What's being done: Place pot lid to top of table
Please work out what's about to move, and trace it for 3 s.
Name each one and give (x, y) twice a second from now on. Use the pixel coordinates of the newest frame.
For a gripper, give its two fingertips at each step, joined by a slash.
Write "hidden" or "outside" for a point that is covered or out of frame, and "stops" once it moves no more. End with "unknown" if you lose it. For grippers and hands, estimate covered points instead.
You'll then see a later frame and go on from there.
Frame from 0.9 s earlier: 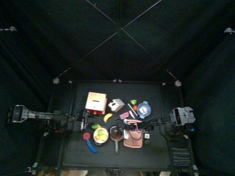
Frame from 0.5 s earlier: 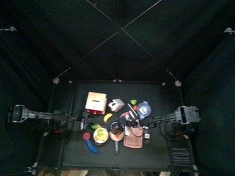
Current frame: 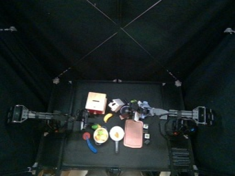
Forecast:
dark round pot lid: (126, 111) (127, 106) (127, 102) (127, 97) (128, 93) stops
right gripper: (126, 112)/(126, 109) (126, 108)/(127, 105) (126, 103)/(127, 101) (127, 99)/(128, 97) (127, 94)/(128, 92) (127, 93)/(128, 91) (126, 94)/(129, 90)

